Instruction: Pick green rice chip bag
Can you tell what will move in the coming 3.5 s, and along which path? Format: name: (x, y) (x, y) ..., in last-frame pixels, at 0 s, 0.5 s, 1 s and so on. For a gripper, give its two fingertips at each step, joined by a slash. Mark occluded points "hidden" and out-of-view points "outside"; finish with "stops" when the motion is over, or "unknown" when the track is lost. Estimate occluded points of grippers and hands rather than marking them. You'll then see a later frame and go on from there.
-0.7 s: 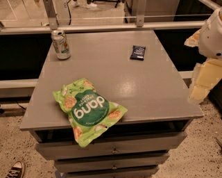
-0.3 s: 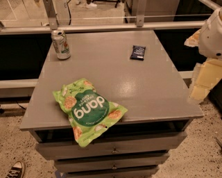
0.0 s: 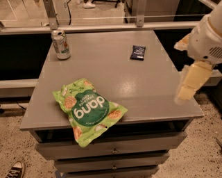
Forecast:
green rice chip bag: (89, 110) (89, 110) (89, 110) (89, 110) (89, 110) (85, 107) (87, 95) (89, 83)
robot gripper: (179, 103)/(175, 47) (140, 101)/(143, 54) (116, 104)/(122, 64) (98, 108)/(107, 76) (81, 113)/(92, 88) (79, 107)/(84, 96) (81, 93)/(84, 87) (84, 81)/(86, 76)

